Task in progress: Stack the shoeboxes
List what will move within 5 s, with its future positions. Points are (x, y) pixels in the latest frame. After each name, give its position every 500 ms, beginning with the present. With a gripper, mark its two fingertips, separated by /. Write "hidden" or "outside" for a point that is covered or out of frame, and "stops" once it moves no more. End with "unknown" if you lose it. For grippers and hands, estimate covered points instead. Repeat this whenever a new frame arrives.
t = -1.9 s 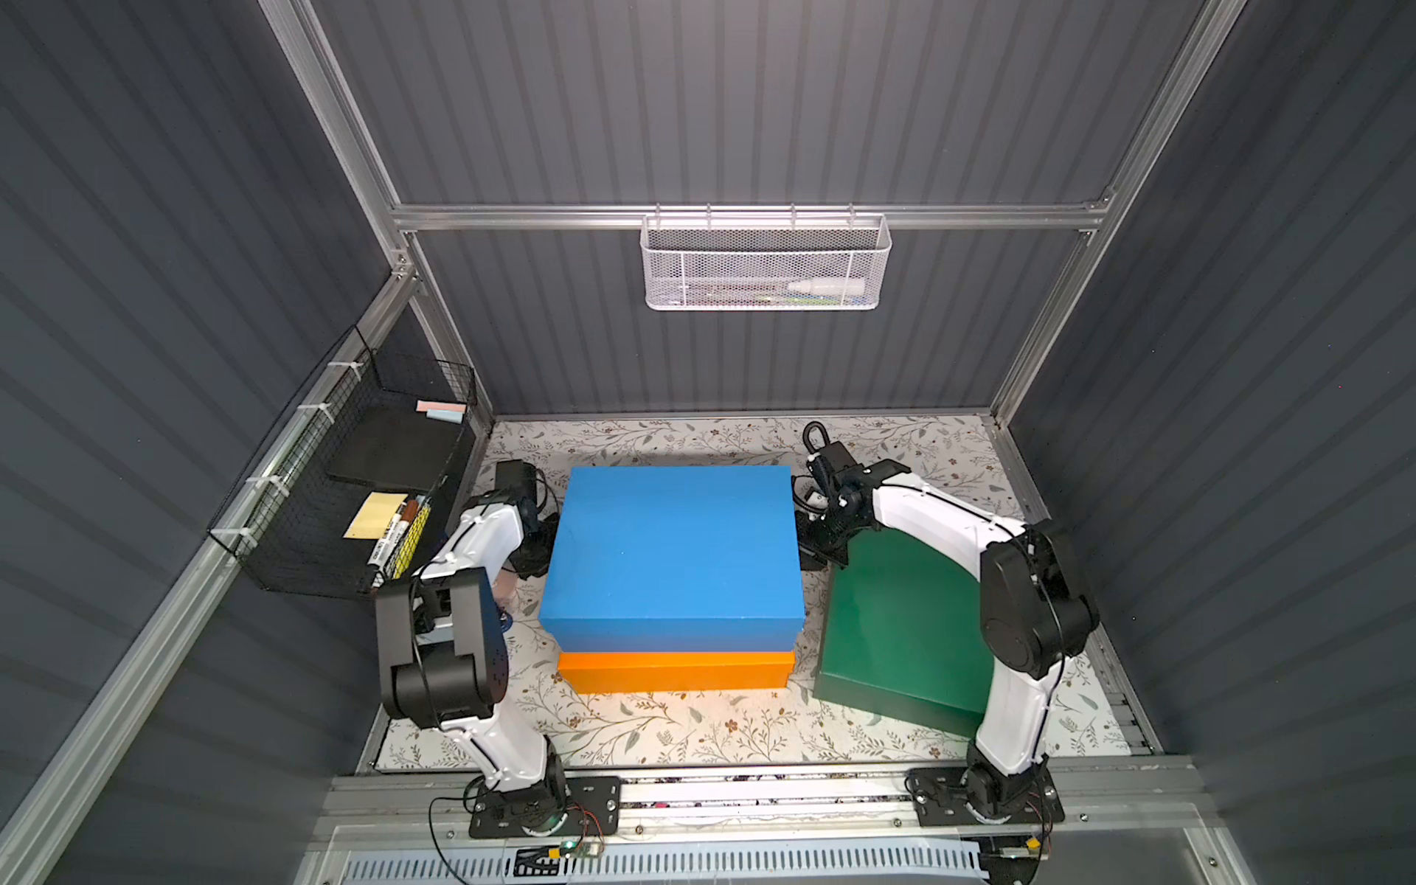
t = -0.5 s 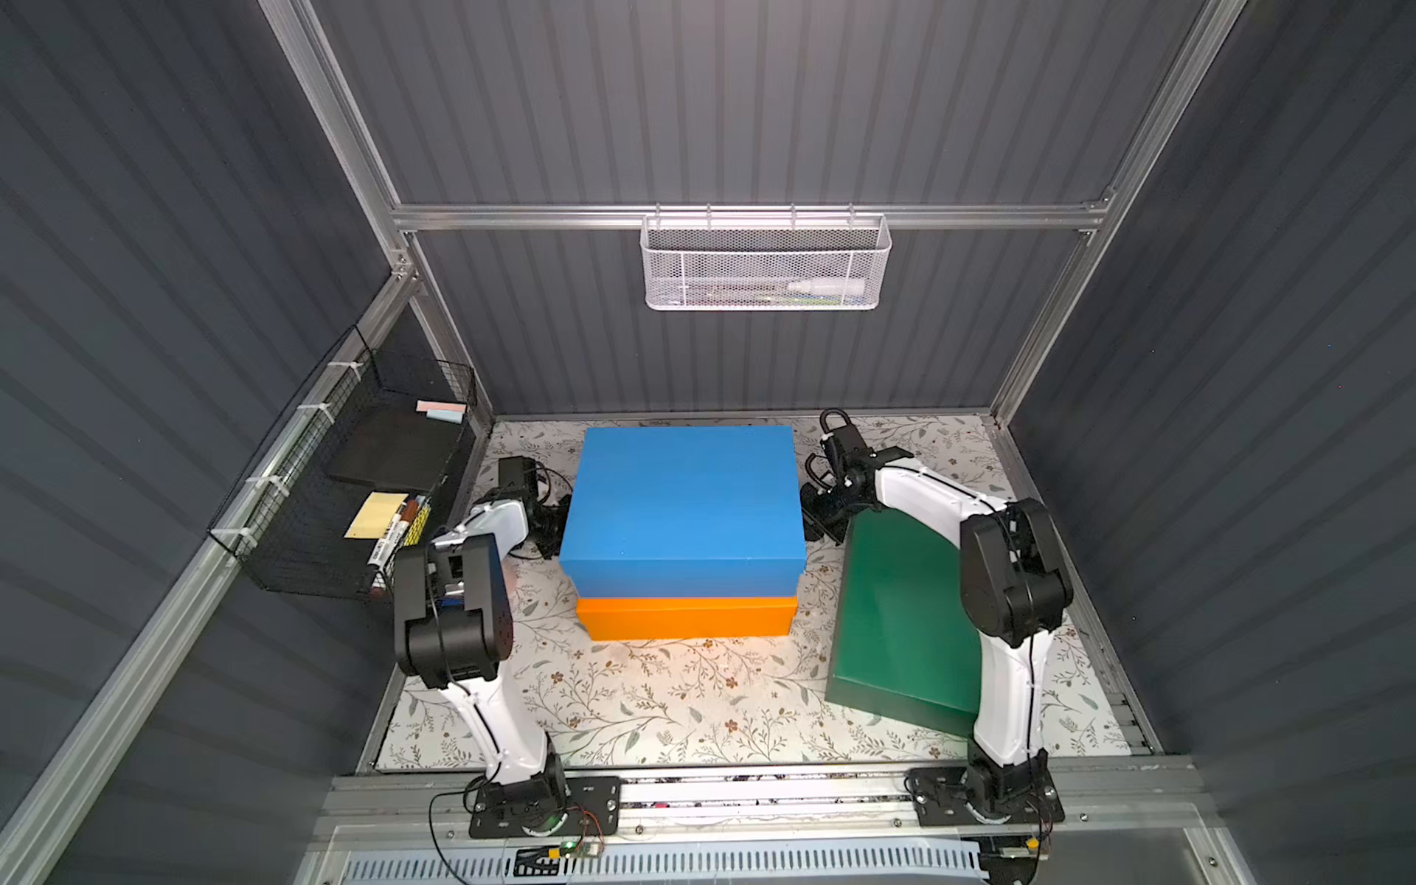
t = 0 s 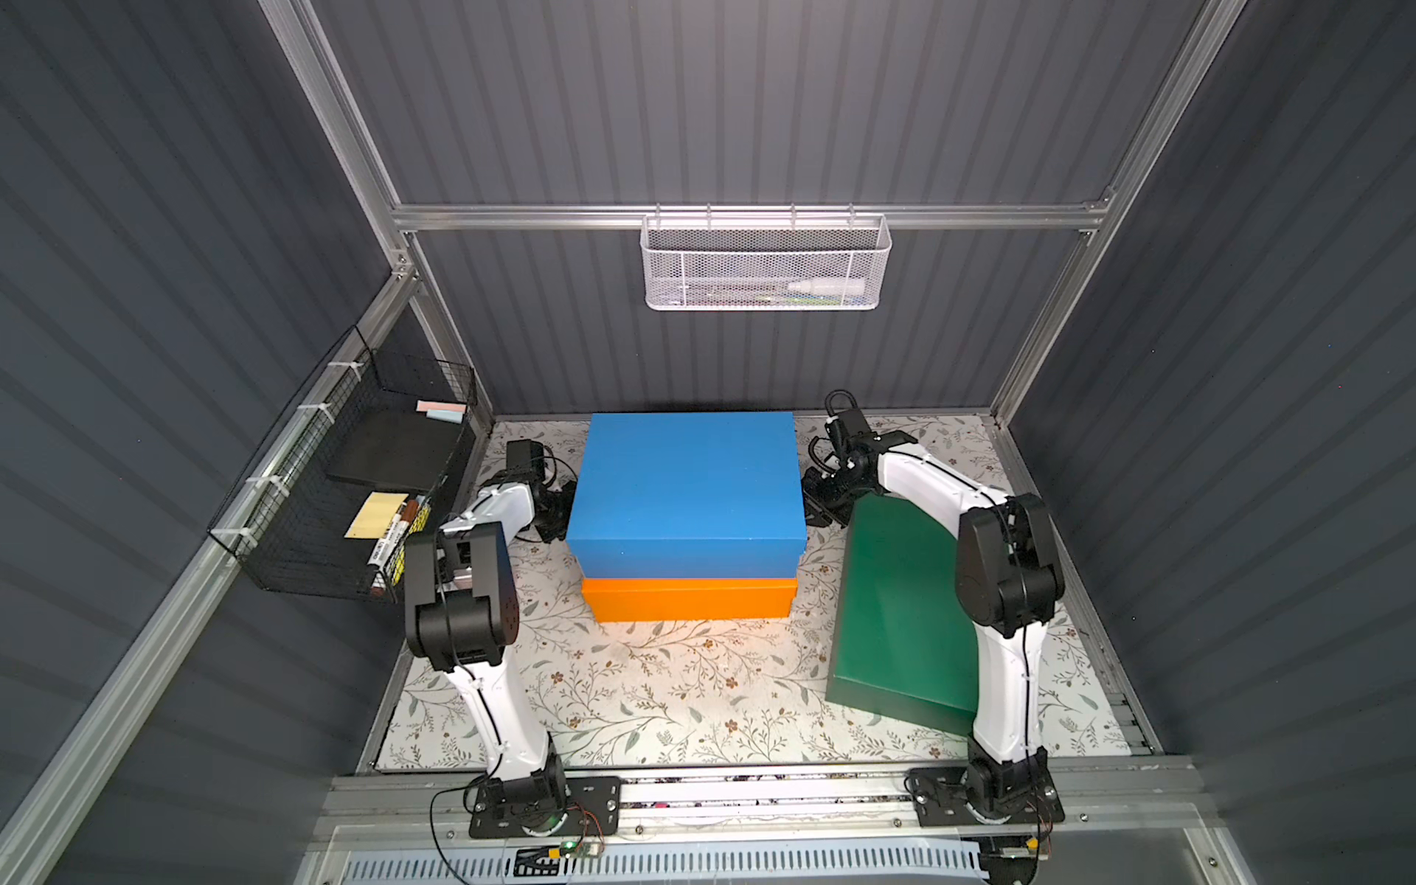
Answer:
robot's left gripper: (584, 522)/(597, 512) (562, 503)/(578, 492) (547, 476)/(568, 463) (535, 457)/(558, 442) (548, 478)/(570, 463) (554, 484)/(576, 469) (564, 492)/(585, 476) (568, 498)/(590, 481) (539, 472)/(571, 450) (583, 407)/(622, 388) (817, 435)/(863, 436)
robot's right gripper: (787, 516)/(793, 521) (805, 490)/(813, 497) (811, 482)/(821, 488) (789, 483)/(799, 489) (792, 482)/(802, 487) (788, 484)/(798, 489) (788, 484)/(798, 489) (791, 483)/(802, 488) (813, 481)/(827, 488) (890, 456)/(929, 474) (978, 519)/(1031, 554)

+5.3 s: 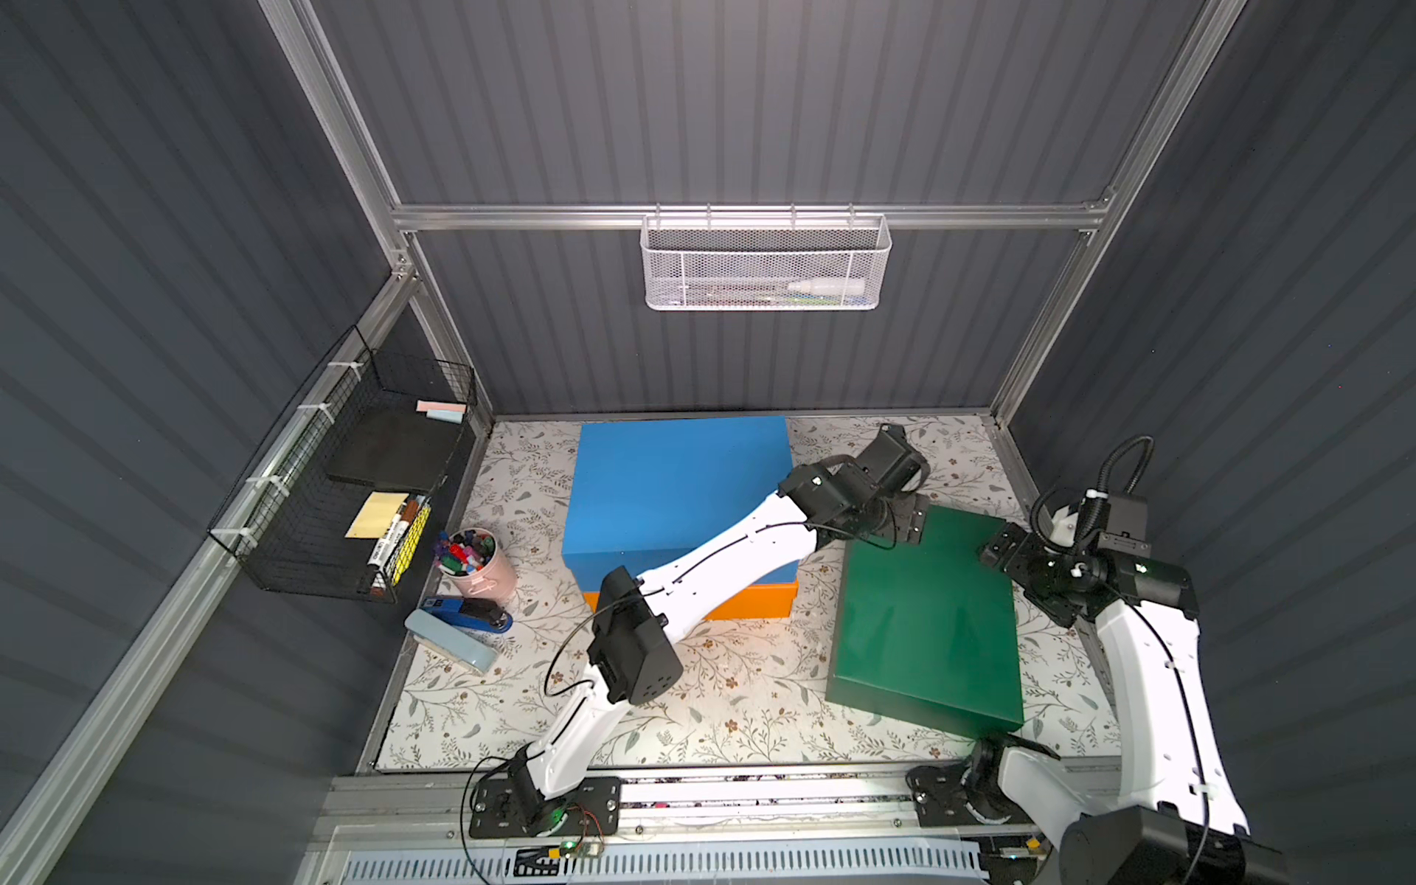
green shoebox: (923, 611) (923, 611) (923, 611) (924, 611) (925, 611) (924, 609) (923, 604) (923, 594) (923, 577) (939, 554) (951, 536)
robot's left gripper: (866, 500)/(915, 510) (858, 531)/(908, 540) (849, 551)/(906, 559) (854, 554)/(911, 561) (849, 562)/(906, 563) (855, 566)/(911, 565) (860, 550)/(916, 550) (873, 532)/(929, 532) (879, 504)/(937, 504) (887, 485)/(946, 486) (888, 479)/(947, 479)
robot's right gripper: (980, 549)/(1028, 589) (972, 568)/(1018, 609) (970, 580)/(1014, 623) (970, 582)/(1012, 627) (971, 580)/(1012, 625) (969, 577)/(1006, 623) (961, 578)/(992, 625) (967, 575)/(997, 624) (974, 555)/(1000, 605) (991, 527)/(1018, 578) (1008, 500)/(1034, 551)

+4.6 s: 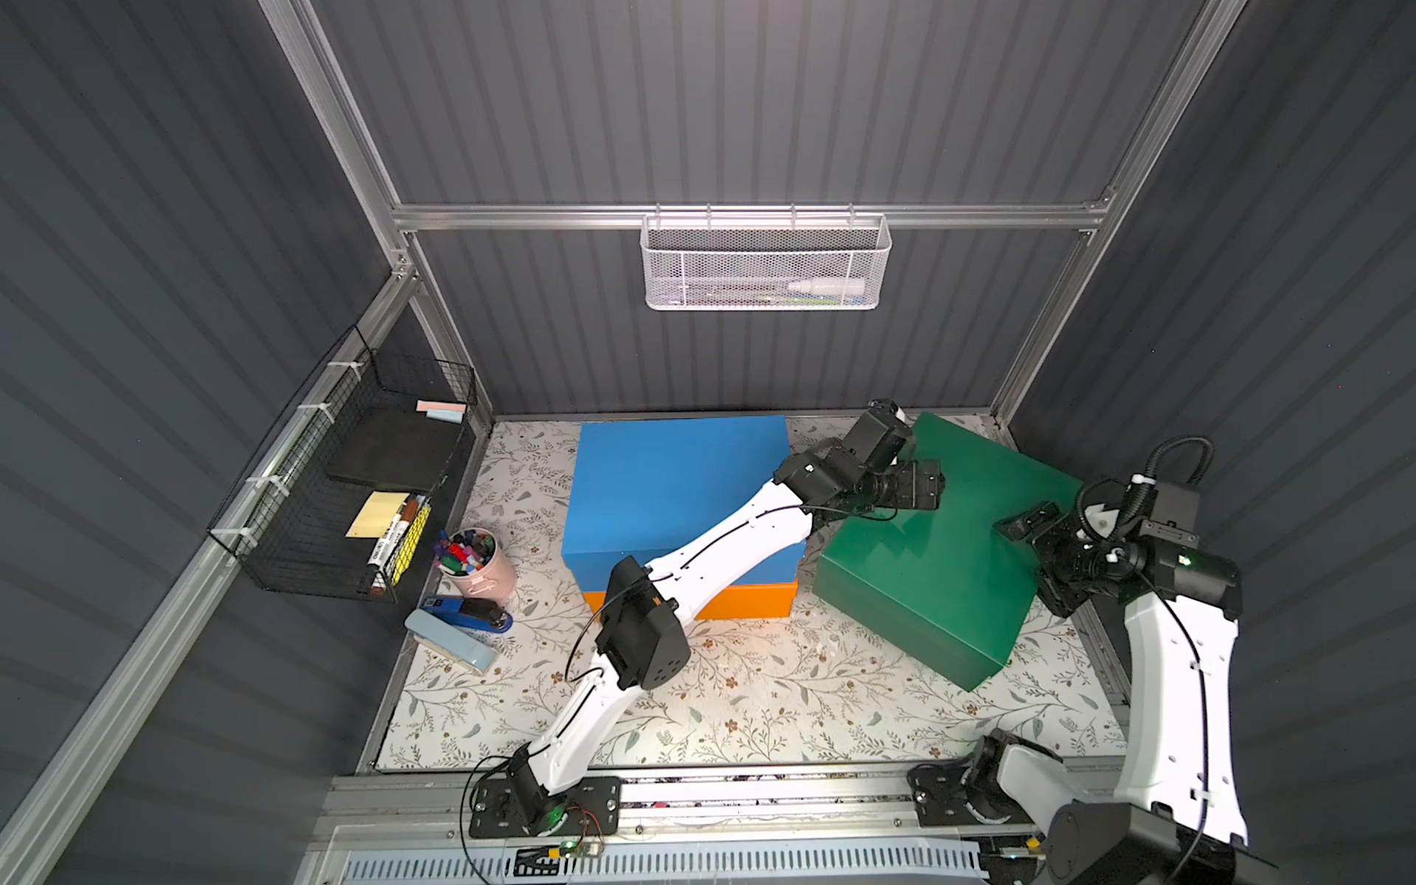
blue shoebox: (684, 502) (684, 502) (684, 502) (684, 502) (684, 502) (660, 499) (646, 498) stops
green shoebox: (942, 549) (954, 533) (960, 498) (898, 470) (836, 442) (793, 459) (764, 469) (755, 469) (740, 465) (709, 461) (675, 458)
robot's left gripper: (888, 483)/(946, 483) (890, 476)/(949, 475) (891, 436)/(954, 432) (870, 395)/(936, 386) (771, 389)/(838, 372) (690, 435)/(749, 412) (679, 437)/(734, 413) (659, 450)/(710, 423) (645, 457)/(696, 430) (610, 437)/(664, 410) (582, 434)/(637, 406)
robot's right gripper: (994, 523)/(1021, 573) (1011, 495)/(1037, 546) (1014, 473)/(1039, 524) (984, 445)/(1009, 493) (881, 416)/(908, 455) (803, 423)/(834, 455) (795, 417)/(828, 450) (792, 403)/(824, 436) (787, 387)/(815, 422) (762, 394)/(787, 429) (726, 398)/(753, 429)

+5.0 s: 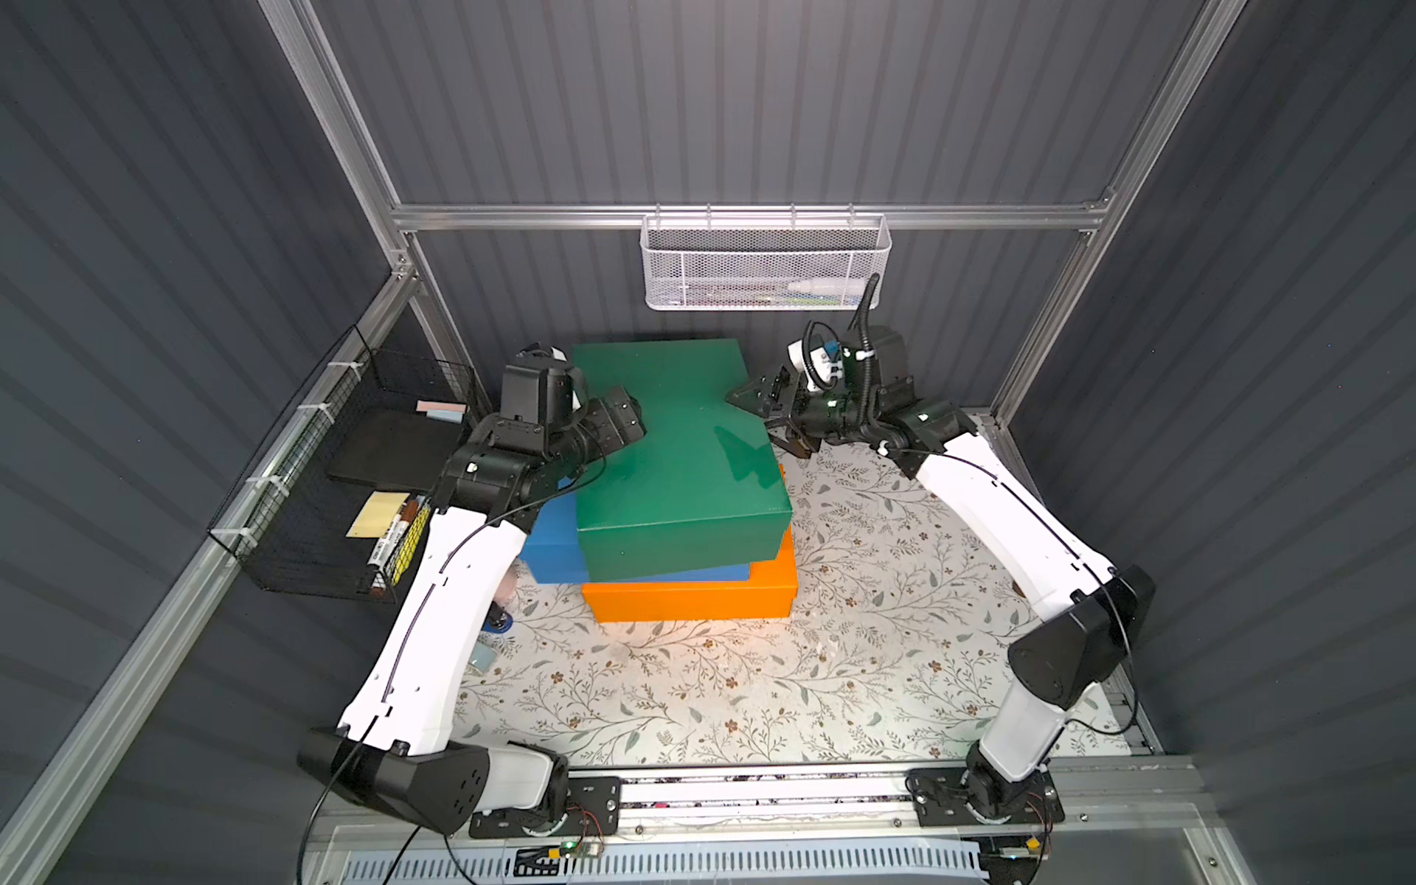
green shoebox: (675, 458) (671, 464) (670, 465) (670, 465) (667, 465) (655, 461) (640, 462) (630, 460) stops
robot's left gripper: (582, 434)/(637, 406) (561, 459)/(615, 425) (513, 453)/(576, 417) (551, 329)/(618, 318) (513, 337)/(573, 327) (521, 373)/(575, 363) (502, 389)/(563, 378) (495, 402)/(557, 389) (483, 393)/(544, 379) (471, 399)/(535, 385) (489, 418)/(552, 405)
robot's right gripper: (726, 398)/(753, 429) (702, 380)/(732, 403) (729, 370)/(764, 389) (789, 392)/(828, 403) (788, 474)/(825, 479) (752, 474)/(787, 477) (735, 461)/(769, 462) (726, 450)/(759, 451) (729, 446)/(761, 448) (728, 437)/(758, 440) (728, 420)/(756, 425)

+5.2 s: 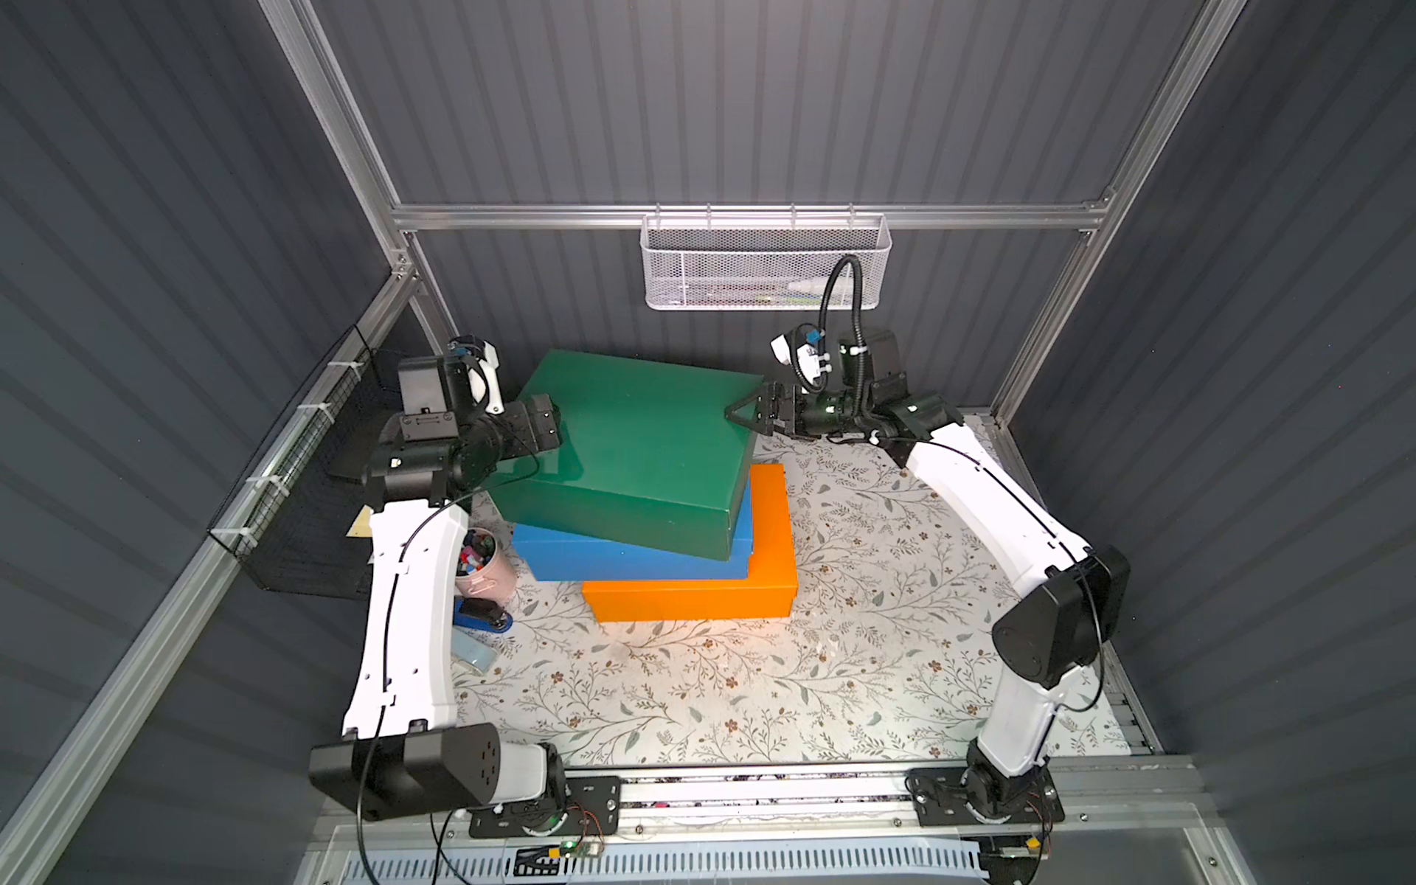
robot's left gripper: (495, 427)/(557, 413) (495, 441)/(557, 424) (501, 442)/(562, 425) (507, 446)/(566, 428) (500, 447)/(560, 426) (504, 440)/(562, 419) (504, 423)/(562, 404) (511, 416)/(568, 400) (517, 402)/(572, 386) stops

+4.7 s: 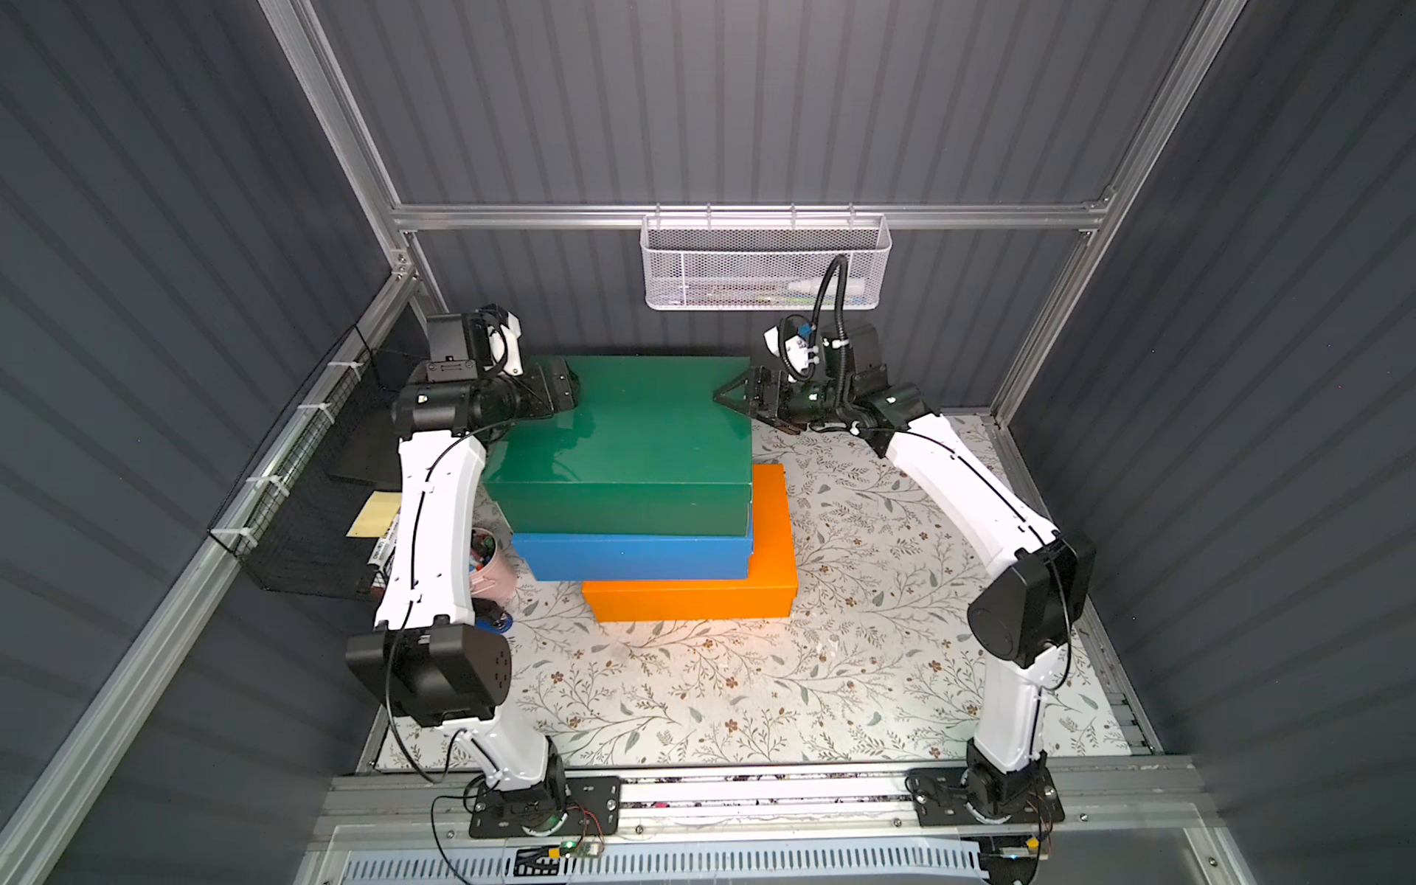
robot's left gripper: (522, 398)/(577, 383) (492, 390)/(554, 374) (452, 412)/(522, 389) (446, 525)/(508, 481) (487, 579)/(507, 548) (511, 569)/(522, 545) (494, 564)/(513, 533) (491, 557)/(515, 530) (464, 515)/(487, 492) (471, 522)/(493, 501) (484, 526)/(506, 508)
robot's right gripper: (715, 397)/(745, 411) (727, 392)/(758, 405) (732, 394)/(763, 406) (737, 406)/(767, 417) (785, 422)/(817, 429) (797, 453)/(829, 463) (795, 460)/(824, 471) (788, 467)/(817, 481) stops

